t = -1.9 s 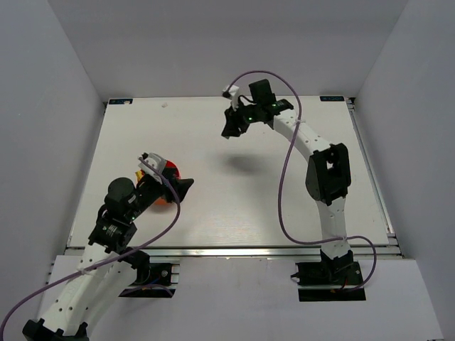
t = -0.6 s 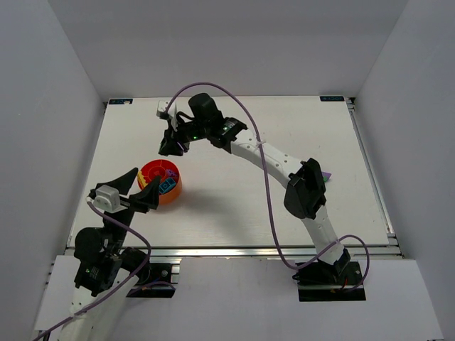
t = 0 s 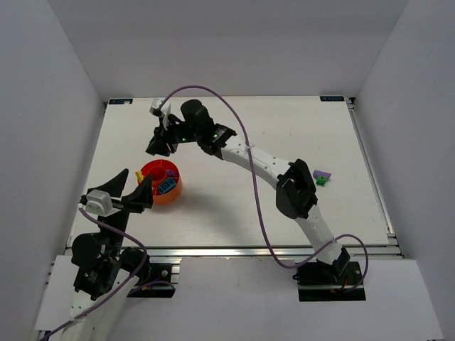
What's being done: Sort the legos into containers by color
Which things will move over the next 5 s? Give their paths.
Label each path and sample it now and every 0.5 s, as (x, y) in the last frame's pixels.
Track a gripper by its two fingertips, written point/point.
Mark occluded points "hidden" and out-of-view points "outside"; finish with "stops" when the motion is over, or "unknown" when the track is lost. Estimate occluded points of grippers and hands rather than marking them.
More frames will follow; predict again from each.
robot's left gripper: (128, 168)/(150, 172) (124, 168)/(146, 171) (123, 168)/(145, 170) (123, 168)/(145, 170) (122, 168)/(145, 170) (125, 168)/(142, 170) (179, 167)/(192, 176) (193, 174)/(205, 191) stops
robot's right gripper: (147, 151)/(149, 144) (145, 157)/(149, 152) (142, 159)/(146, 154) (142, 162)/(146, 157) (143, 166)/(148, 159) (148, 158)/(150, 156) (232, 102)/(241, 94) (310, 176)/(327, 169) (315, 173)/(329, 164) (311, 175)/(320, 168) (315, 178)/(319, 175)

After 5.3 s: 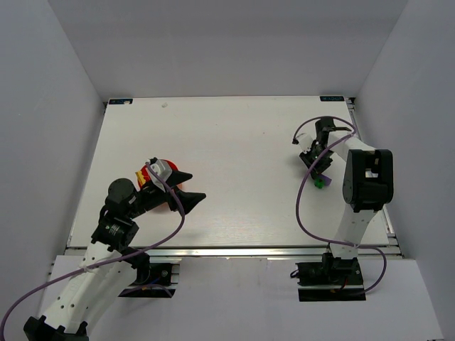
green lego brick: (318, 183) (302, 165) (256, 162) (240, 156) (238, 159) (237, 159) hidden (225, 162) (202, 166) (162, 175) (150, 180)
purple sloped lego piece: (323, 179) (307, 161) (261, 159) (244, 154) (242, 160) (241, 160) (242, 161) (248, 159) (236, 161) (192, 159) (170, 156)
robot's left gripper: (193, 176)/(205, 193) (204, 175)/(214, 189) (227, 167)/(241, 170) (226, 167)/(244, 164) (227, 165)/(242, 162) (230, 165)/(242, 162) (234, 164)/(241, 163) (225, 164)/(232, 162) (199, 167)/(208, 166) (159, 176)/(169, 176) (146, 183)/(155, 182)
robot's right gripper: (314, 178)/(316, 176) (295, 157)/(298, 156) (248, 154)/(250, 152) (234, 148)/(236, 147) (231, 153)/(233, 152) (229, 154)/(231, 153) (230, 154)/(232, 153) (242, 151)/(245, 149) (234, 155)/(236, 154) (187, 153)/(188, 152) (161, 150)/(163, 149)

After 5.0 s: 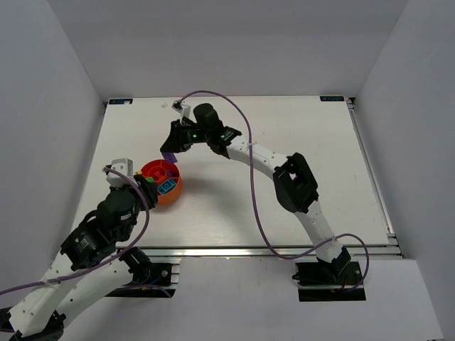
green lego brick: (149, 180) (146, 183) (147, 183) (157, 174) hidden hidden hidden hidden hidden hidden hidden
purple sloped lego piece: (169, 156) (168, 159) (171, 167) (169, 164) hidden hidden (168, 164) stops
robot's left gripper: (145, 183)/(155, 182) (142, 186)/(152, 184) (143, 185)/(153, 184) (152, 176)/(162, 175) (158, 167)/(168, 166) (151, 151)/(160, 148) (144, 156)/(152, 152) (142, 168)/(150, 164) (144, 169)/(152, 165) stops
robot's right gripper: (161, 150)/(163, 149) (160, 152)/(162, 151) (162, 161)/(169, 157) (163, 153)/(171, 149) (204, 129)/(206, 128) (245, 150)/(248, 147) (265, 151)/(268, 148) (271, 150)/(274, 147) stops

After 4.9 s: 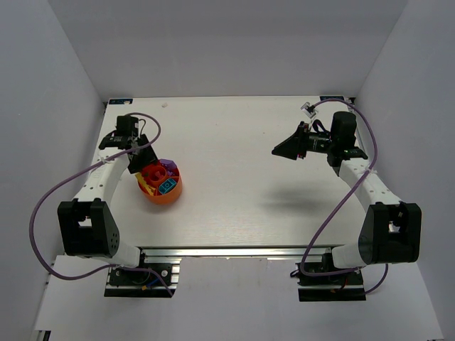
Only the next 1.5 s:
robot's left gripper: (142, 169)/(154, 163) (148, 147)/(148, 147) (172, 155)/(187, 161) unknown
robot's right gripper: (272, 150)/(274, 148) (272, 150)/(275, 147) (286, 155)/(301, 149) unknown

